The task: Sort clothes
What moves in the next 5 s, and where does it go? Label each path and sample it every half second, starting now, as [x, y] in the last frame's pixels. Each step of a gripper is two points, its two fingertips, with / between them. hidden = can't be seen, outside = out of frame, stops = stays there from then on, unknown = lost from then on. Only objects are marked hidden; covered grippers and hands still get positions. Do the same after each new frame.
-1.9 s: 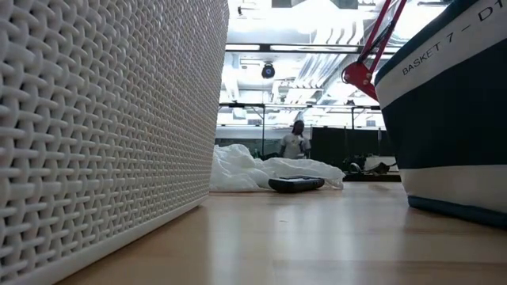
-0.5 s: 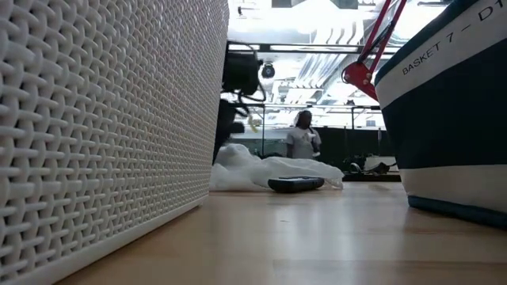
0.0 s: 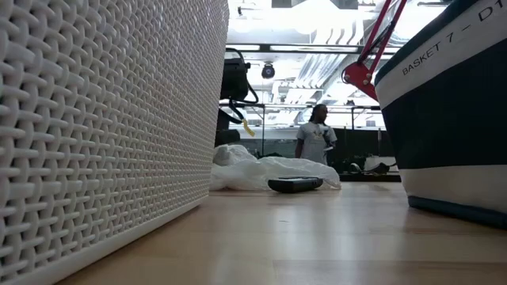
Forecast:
thin white garment: [267, 170] [265, 135] [276, 64] hidden [417, 14] hidden hidden hidden hidden hidden hidden
black remote control: [295, 184] [307, 184] stops
black robot gripper: [205, 169]/[212, 166] [223, 73]/[229, 72] outside outside outside outside outside outside outside [253, 119]/[271, 120] [237, 137]/[253, 136]

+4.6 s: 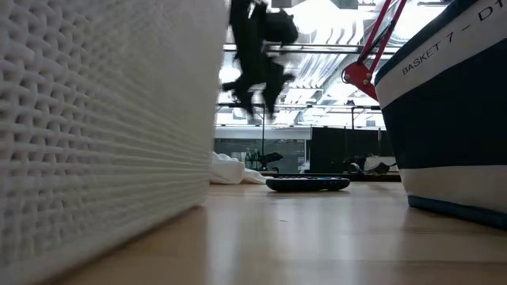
white socks: [223, 172] [223, 172] [223, 172] [249, 137] hidden hidden hidden [387, 40] [387, 44] stops
white woven plastic basket: [99, 120] [94, 119] [89, 118] stops
black robot gripper: [253, 119]/[271, 120] [234, 141]/[248, 140] [214, 164]/[225, 161] [235, 111]/[241, 109] outside outside outside outside outside outside outside

